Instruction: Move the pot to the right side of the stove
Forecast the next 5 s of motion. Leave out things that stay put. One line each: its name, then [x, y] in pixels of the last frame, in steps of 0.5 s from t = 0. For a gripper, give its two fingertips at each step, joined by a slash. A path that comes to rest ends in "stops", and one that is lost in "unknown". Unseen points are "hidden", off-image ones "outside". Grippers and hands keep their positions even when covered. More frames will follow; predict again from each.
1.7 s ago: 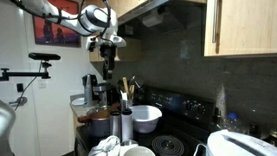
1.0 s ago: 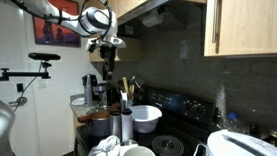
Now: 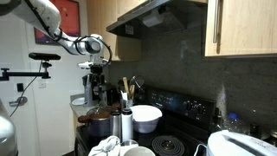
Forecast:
dark gray pot with glass lid: [101, 122] [101, 122] [101, 122] [101, 122] [101, 122] [101, 122] [100, 121] [99, 120] [99, 114] [101, 107] [106, 100]
gripper: [100, 92]/[93, 90] [102, 101]/[94, 98] [103, 107]/[95, 104] [104, 109]/[99, 107] [103, 108]/[102, 107] [103, 108]/[102, 107] [101, 107]/[100, 107] [101, 106]/[100, 105] [101, 100]/[100, 99] [101, 89]/[100, 89] [105, 81]/[104, 81]

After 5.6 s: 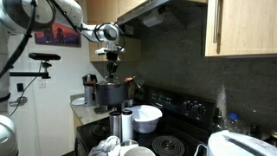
dark gray pot with glass lid: [111, 92] [117, 92] [120, 93] [123, 95] [123, 96] [123, 97] [131, 102] [142, 109] [152, 113] [152, 117] [150, 126]
gripper: [113, 78]/[112, 77] [117, 78]/[117, 77] [121, 79]/[120, 78] [124, 79]/[123, 79] [123, 78]/[123, 78] [122, 79]/[123, 78] [130, 83]/[130, 83] [142, 91]/[142, 90] [151, 94]/[150, 93] [150, 97]/[149, 97] [149, 107]/[149, 106]

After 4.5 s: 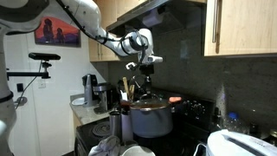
dark gray pot with glass lid: [151, 117] [150, 126] [155, 126] [162, 125] [168, 126] [171, 127] [171, 130] [171, 134] [171, 135] stops
gripper: [150, 97]/[149, 97] [149, 107]/[149, 107] [154, 106]/[154, 105] [161, 105]/[161, 105] [167, 108]/[166, 107] [169, 109]/[168, 108] [169, 113]/[169, 112] [170, 117]/[170, 116] [169, 119]/[169, 118] [171, 115]/[171, 112] [171, 108]/[170, 101]

